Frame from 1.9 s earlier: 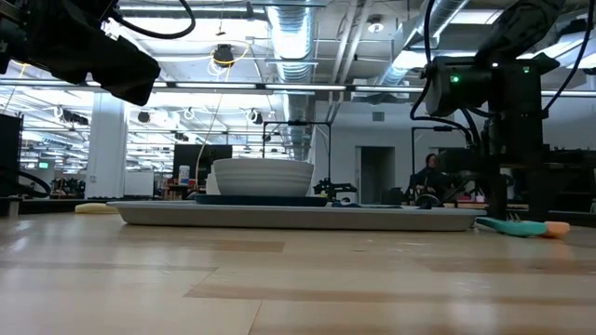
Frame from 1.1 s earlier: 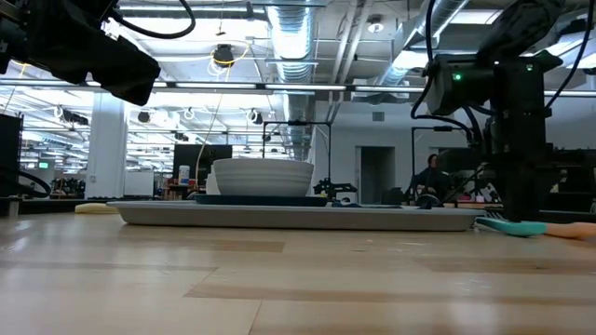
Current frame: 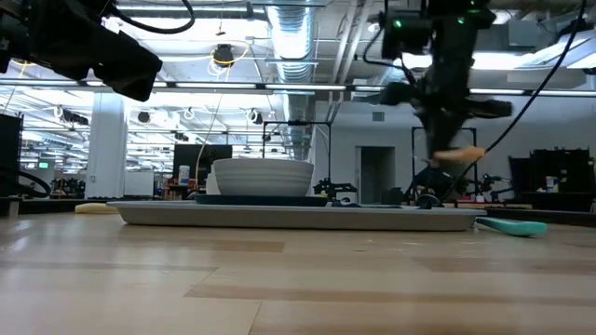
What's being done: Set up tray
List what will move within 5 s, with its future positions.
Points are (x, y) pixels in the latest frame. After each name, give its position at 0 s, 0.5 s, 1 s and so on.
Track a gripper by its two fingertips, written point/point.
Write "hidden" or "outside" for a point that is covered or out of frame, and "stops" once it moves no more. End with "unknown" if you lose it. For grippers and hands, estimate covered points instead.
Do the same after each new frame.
orange-handled fork: (449, 156) (392, 168) (373, 181) (376, 194) (376, 196) (375, 196) (374, 196) (372, 196) stops
robot's left gripper: (158, 63)/(137, 50) (160, 58)/(138, 46) (157, 64)/(135, 52) (158, 63)/(135, 52) (157, 63)/(135, 52) (157, 63)/(135, 52) (157, 64)/(135, 51) (157, 63)/(135, 51) (146, 99)/(123, 91) (155, 66)/(132, 57) (105, 41)/(73, 25)
robot's right gripper: (434, 160)/(435, 160) (380, 171)/(381, 172) (361, 187)/(363, 188) (367, 197)/(369, 197) (369, 197)/(372, 197) (368, 196)/(373, 196) (366, 196)/(371, 196) (362, 195)/(367, 196) stops

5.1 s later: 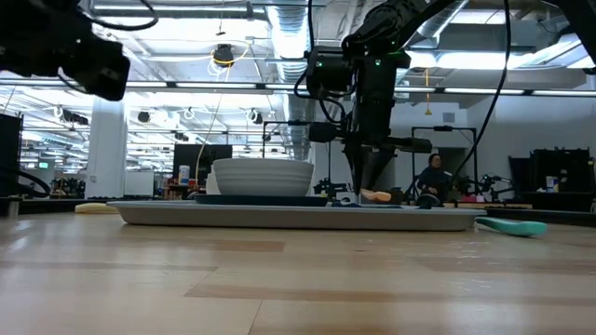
orange-handled fork: (367, 196) (367, 196) (360, 196) (359, 196) (375, 198) (380, 205) (373, 204) (367, 204) (367, 204) hidden hidden
robot's left gripper: (116, 44)/(90, 28) (118, 56)/(96, 42) (140, 71)/(128, 61) stops
robot's right gripper: (358, 195)/(363, 195) (358, 195)/(363, 195) (354, 194)/(358, 194) (353, 194)/(358, 194) (365, 195)/(370, 196) (371, 205)/(376, 206) (361, 204)/(365, 205) stops

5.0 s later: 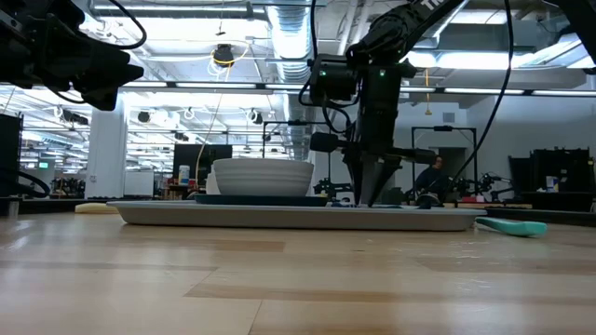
robot's right gripper: (358, 205)/(368, 206) (389, 195)/(399, 196) (442, 154)/(454, 152) (492, 138)/(508, 135) (561, 121)/(590, 118) (461, 115)/(481, 120) (376, 145)/(391, 149) (434, 145)/(449, 144) (472, 126)/(488, 128) (491, 115)/(510, 120) (450, 132)/(470, 137)

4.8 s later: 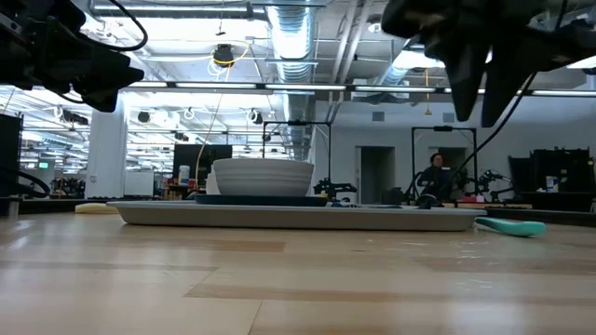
robot's right gripper: (467, 122)/(486, 127) (463, 161)/(483, 165) (538, 163)/(557, 161) (543, 131)/(557, 127) (539, 121)/(555, 121) (501, 163)/(520, 165) (499, 175)/(533, 177) (508, 201)/(537, 199) (508, 224)/(544, 223) (513, 239)/(549, 239) (522, 239)/(538, 239)

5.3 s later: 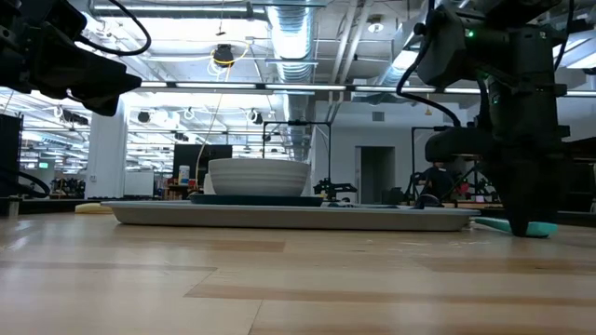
teal-handled spoon: (508, 225) (520, 224) (480, 163) (383, 156) (349, 168) (347, 170) (345, 169) (342, 171) (343, 178) (342, 188) (342, 194)
robot's right gripper: (528, 239)/(537, 239) (538, 234)/(549, 234) (487, 166)/(496, 167) (374, 149)/(382, 152) (352, 170)/(360, 172) (347, 169)/(355, 171) (341, 169)/(349, 171) (341, 169)/(349, 172) (352, 187)/(360, 189) (344, 198)/(353, 200) (340, 203)/(350, 205)

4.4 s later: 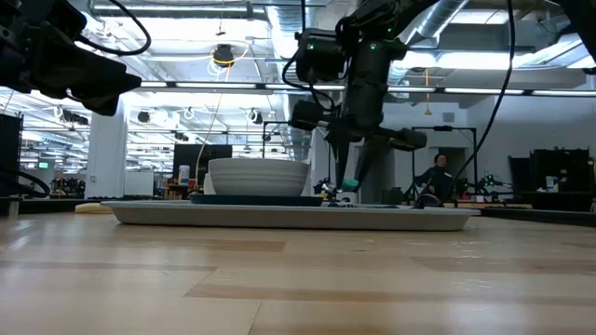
teal-handled spoon: (342, 187) (342, 193) (343, 199) (343, 199) (342, 199) (341, 201) stops
robot's left gripper: (138, 82)/(124, 74) (138, 84)/(124, 75) (138, 84)/(124, 75) (138, 84)/(124, 75) (138, 84)/(124, 75) (138, 84)/(124, 75) (138, 84)/(124, 76) (138, 84)/(124, 75) (139, 76)/(125, 66) (141, 62)/(128, 46) (144, 67)/(144, 54)
robot's right gripper: (343, 189)/(351, 191) (340, 203)/(349, 205) (340, 204)/(350, 205) (341, 204)/(351, 206) (337, 203)/(358, 206) (337, 202)/(365, 207) (374, 152)/(397, 155) (446, 94)/(453, 94) (488, 127)/(493, 130) (503, 176)/(509, 176) (492, 168)/(497, 165)

